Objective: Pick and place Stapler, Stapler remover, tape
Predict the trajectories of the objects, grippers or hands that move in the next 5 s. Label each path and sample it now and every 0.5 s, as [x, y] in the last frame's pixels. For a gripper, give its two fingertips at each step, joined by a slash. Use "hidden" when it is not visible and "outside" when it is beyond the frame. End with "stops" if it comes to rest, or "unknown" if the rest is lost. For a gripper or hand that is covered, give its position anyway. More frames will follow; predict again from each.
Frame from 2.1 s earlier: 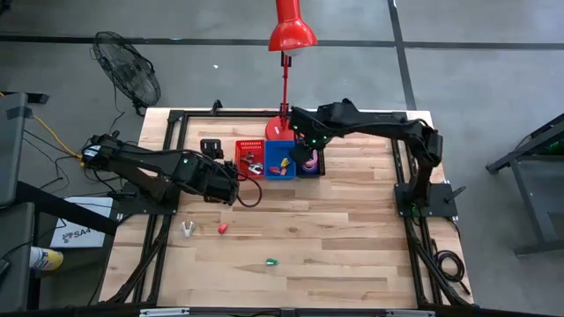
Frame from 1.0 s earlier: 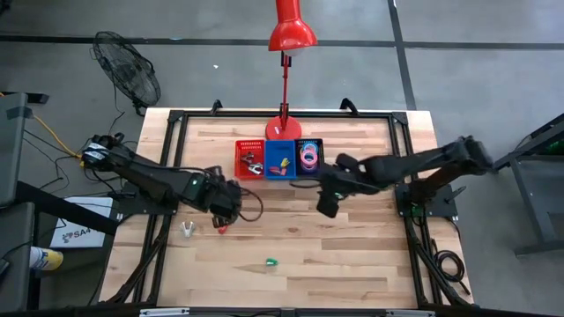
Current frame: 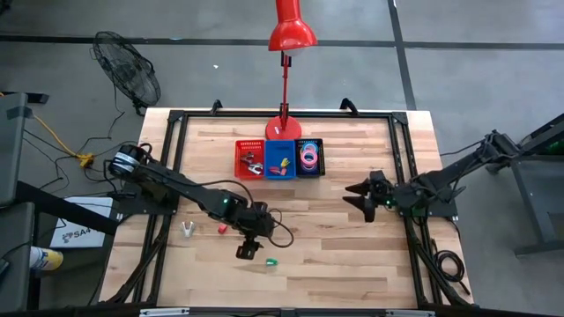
robot's left gripper: [267, 231]/[263, 246] [268, 231]/[264, 246] [268, 229]/[265, 245] [268, 229]/[264, 244] [268, 229]/[264, 244] [268, 229]/[264, 244] [267, 237]/[260, 251] [273, 247]/[268, 262] [275, 249]/[271, 264] [274, 253]/[270, 268] [273, 253]/[270, 267]
robot's right gripper: [342, 198]/[344, 190] [353, 182]/[355, 175] [353, 178]/[355, 172] [354, 187]/[353, 177] [353, 182]/[352, 171] [350, 187]/[350, 176] stops

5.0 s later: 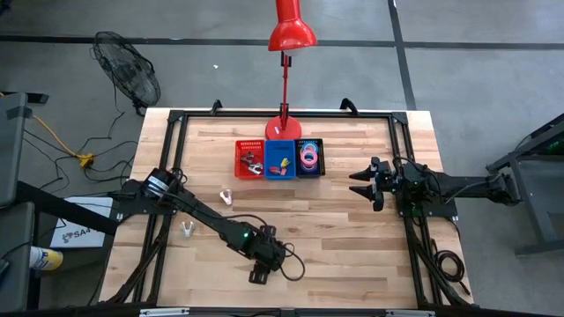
robot's left gripper: [273, 253]/[270, 267] [271, 255]/[271, 258] [280, 212]/[279, 215] [280, 174]/[280, 177] [278, 162]/[278, 165] [277, 158]/[277, 160] [274, 151]/[275, 161] [269, 151]/[269, 162] [252, 174]/[253, 186] [226, 197]/[230, 207] [219, 212]/[225, 222]

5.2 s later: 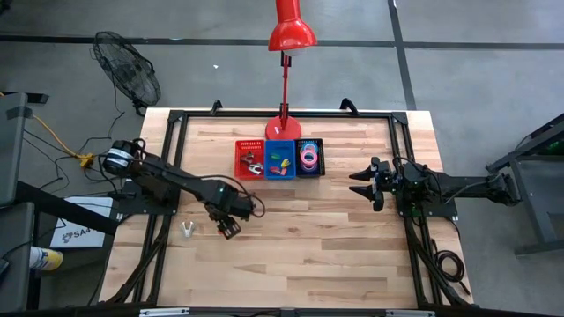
robot's left gripper: [218, 214]/[224, 224] [218, 216]/[225, 225] [218, 219]/[226, 227] [218, 225]/[225, 233] [221, 229]/[223, 232] [242, 219]/[244, 222] [264, 184]/[265, 188] [272, 162]/[272, 166] [275, 156]/[274, 160] [276, 154]/[274, 161] [266, 151]/[264, 161]

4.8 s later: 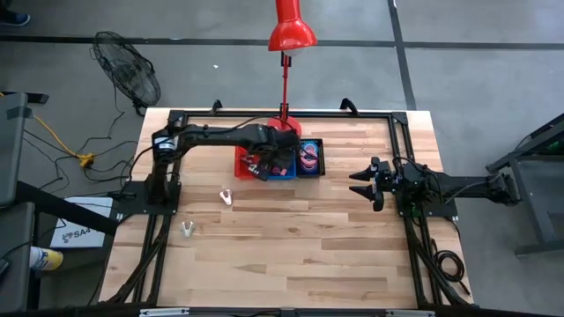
robot's left gripper: [274, 153]/[270, 162] [249, 152]/[249, 162] [214, 177]/[220, 186] [221, 196]/[233, 203] [229, 202]/[245, 208] [218, 203]/[236, 204] [221, 198]/[238, 199] [217, 195]/[235, 195] [222, 196]/[233, 196] [230, 195]/[234, 196] [240, 174]/[246, 177]

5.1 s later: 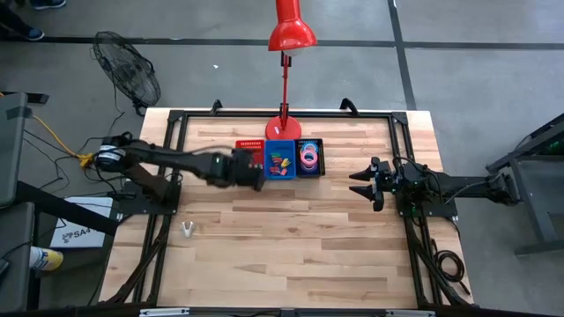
robot's left gripper: [244, 165]/[249, 167] [254, 153]/[257, 157] [251, 165]/[252, 169] [247, 164]/[247, 169] [248, 163]/[248, 170] [249, 157]/[251, 168] [236, 158]/[242, 169] [220, 170]/[229, 180] [198, 197]/[213, 209] [181, 216]/[199, 225] [181, 228]/[200, 235]

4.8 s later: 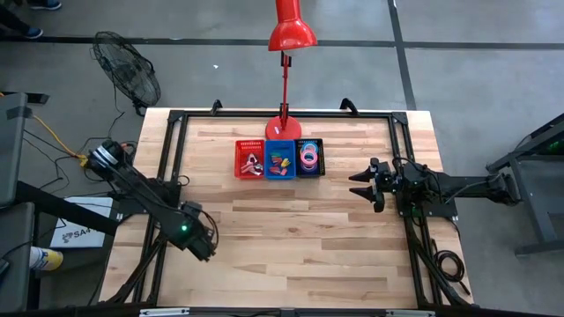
robot's left gripper: [177, 224]/[196, 231] [177, 229]/[196, 236] [177, 227]/[196, 233] [183, 225]/[196, 229] [190, 226]/[196, 228] [193, 223]/[198, 225] [192, 222]/[201, 226] [196, 210]/[212, 219] [193, 198]/[210, 207] [190, 204]/[207, 210] [188, 202]/[205, 208]

